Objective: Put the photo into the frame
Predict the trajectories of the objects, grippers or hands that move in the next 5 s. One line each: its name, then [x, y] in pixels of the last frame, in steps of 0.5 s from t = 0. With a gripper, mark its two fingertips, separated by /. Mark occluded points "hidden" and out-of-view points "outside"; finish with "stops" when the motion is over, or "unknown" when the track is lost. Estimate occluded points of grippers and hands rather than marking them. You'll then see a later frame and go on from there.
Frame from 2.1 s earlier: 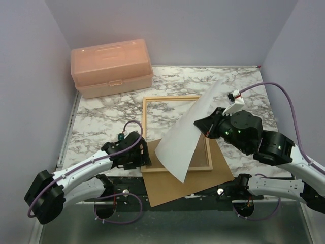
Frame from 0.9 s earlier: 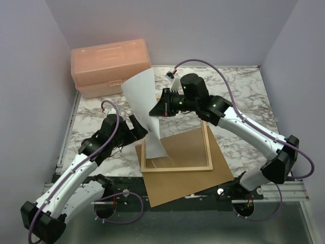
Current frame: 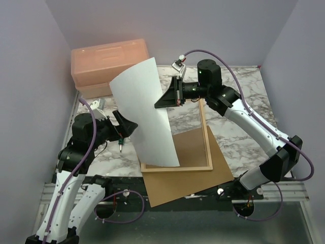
white photo sheet: [146, 115] [159, 133] [161, 132] [166, 131] [172, 130] [173, 130] [173, 131] [174, 133] stops
robot's left gripper: [121, 127]/[136, 124] [120, 132]/[135, 128] [121, 136]/[136, 131] [126, 142]/[141, 137] [128, 146]/[142, 141] [129, 147]/[143, 141] [129, 147]/[143, 142] [129, 147]/[143, 142] [130, 150]/[144, 144] [133, 154]/[146, 147] [137, 158]/[150, 153]
robot's right gripper: [155, 106]/[155, 106] [172, 118]/[172, 118] [181, 120]/[181, 120] [187, 120]/[187, 120] [192, 119]/[193, 119] [193, 119]/[193, 119] [193, 119]/[193, 119] [193, 123]/[193, 123] [188, 124]/[199, 123] [188, 127]/[204, 128] [193, 138]/[210, 142]

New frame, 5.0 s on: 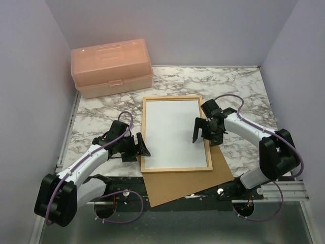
white photo sheet: [175, 134] [175, 134] [174, 132] [176, 126] [180, 121] [182, 118] [180, 119] [180, 119] [179, 118] [176, 116] [176, 115]
wooden picture frame: [175, 134] [175, 134] [174, 132] [176, 126] [180, 121] [182, 118] [180, 119] [180, 119] [179, 118] [176, 116] [176, 115]
robot's left gripper: [137, 159]/[150, 154] [142, 161]/[151, 158] [142, 158]/[148, 157] [143, 155]/[149, 154] [149, 145]/[155, 143] [154, 138]/[162, 136] [146, 131]/[163, 129] [137, 146]/[154, 144] [135, 168]/[150, 164] [140, 181]/[153, 176] [149, 180]/[157, 175]
robot's right gripper: [194, 141]/[211, 145] [195, 148]/[211, 153] [192, 143]/[208, 149] [193, 139]/[208, 145] [197, 131]/[213, 136] [202, 124]/[218, 130] [200, 122]/[215, 129] [200, 130]/[215, 137] [180, 151]/[195, 155] [178, 145]/[194, 150] [179, 144]/[195, 148]

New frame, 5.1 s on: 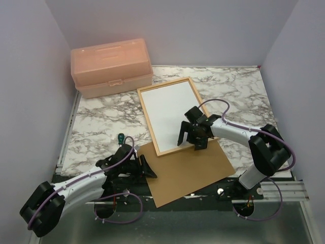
white photo sheet: [176, 115] [176, 114] [176, 113] [176, 111] [176, 108] [176, 108] [177, 107] [180, 107] [189, 106] stops
wooden picture frame: [176, 115] [176, 114] [176, 113] [176, 111] [176, 108] [176, 108] [177, 107] [180, 107] [189, 106] stops
brown backing board: [182, 162] [184, 159] [184, 157] [177, 159] [171, 161] [162, 160] [153, 159] [144, 157] [146, 157] [147, 160] [152, 166]
robot's left gripper: [150, 180]/[156, 175] [152, 174]/[154, 173] [151, 171]/[152, 170] [144, 170]/[145, 170] [137, 167]/[138, 166] [130, 164]/[132, 163] [126, 156]/[127, 156] [119, 155]/[120, 155] [114, 156]/[115, 156] [118, 157]/[118, 158] [126, 159]/[126, 159]
robot's right gripper: [179, 144]/[195, 148] [178, 142]/[194, 147] [179, 140]/[194, 146] [186, 134]/[201, 141] [189, 131]/[204, 138] [189, 131]/[205, 137] [190, 129]/[206, 134] [186, 134]/[200, 139] [184, 144]/[197, 149] [183, 117]/[195, 114] [182, 131]/[185, 121]

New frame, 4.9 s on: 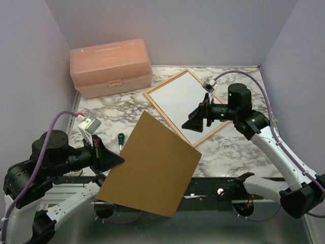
brown backing board: [151, 166] [156, 167] [162, 163] [165, 163] [169, 161] [179, 149] [193, 127] [210, 107] [230, 103] [232, 108] [232, 110]
robot's left gripper: [124, 158]/[124, 159] [129, 160]/[129, 160] [135, 155]/[135, 155] [131, 152]/[132, 152] [127, 145]/[138, 150] [123, 141]/[140, 140] [122, 142]/[141, 140] [139, 144]/[157, 142] [159, 137]/[174, 133] [171, 130]/[182, 127] [170, 132]/[179, 131]
robot's right gripper: [183, 126]/[188, 117] [184, 139]/[182, 132] [186, 144]/[181, 139] [185, 142]/[185, 142] [184, 140]/[184, 140] [183, 131]/[184, 131] [200, 107]/[201, 107] [224, 94]/[225, 94] [250, 91]/[250, 92] [249, 97]/[250, 98] [249, 98]/[250, 98]

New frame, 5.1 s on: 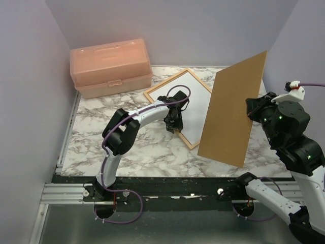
white photo sheet: [189, 106] [190, 113] [187, 124] [188, 130] [190, 137] [188, 138] [185, 138] stops
wooden picture frame: [189, 106] [190, 113] [187, 124] [188, 130] [190, 137] [188, 138] [185, 138] stops
brown backing board: [232, 110] [226, 113] [217, 116] [215, 117] [213, 118] [210, 120] [203, 127] [203, 131] [203, 128] [199, 127] [192, 130]
robot's left gripper: [173, 132]/[178, 131] [165, 135]/[168, 135] [156, 144]/[159, 144] [153, 149]/[159, 149] [155, 152]/[157, 152] [153, 155]/[155, 155] [143, 159]/[159, 157] [141, 158]/[157, 156] [151, 149]/[166, 147] [152, 124]/[167, 119] [153, 129]/[167, 124]
robot's right gripper: [249, 98]/[250, 99] [244, 100]/[245, 100] [235, 101]/[235, 102] [231, 102]/[232, 102] [230, 103]/[231, 103] [225, 104]/[226, 104] [213, 106]/[213, 107] [210, 109]/[211, 109] [210, 108]/[211, 108] [206, 103]/[207, 103] [192, 107]/[194, 107]

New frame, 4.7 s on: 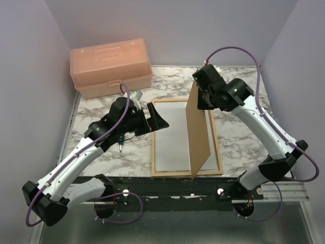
brown backing board: [198, 128] [189, 130] [182, 132] [179, 134] [174, 137] [172, 142] [172, 141] [169, 135] [167, 132] [163, 131] [156, 132]
robot's left gripper: [153, 129]/[167, 124] [154, 132]/[166, 127] [154, 132]/[164, 127] [157, 135]/[165, 130] [160, 133]/[166, 129] [154, 138]/[162, 133] [152, 138]/[153, 138] [148, 134]/[148, 134] [145, 132]/[145, 132] [141, 131]/[141, 131] [136, 132]/[136, 132]
robot's right gripper: [200, 106]/[201, 106] [186, 108]/[189, 108] [170, 120]/[178, 119] [165, 129]/[183, 125] [167, 128]/[185, 126] [174, 120]/[191, 122] [171, 126]/[189, 127] [177, 138]/[193, 141] [191, 136]/[202, 142] [196, 130]/[209, 136] [206, 133]/[221, 138]

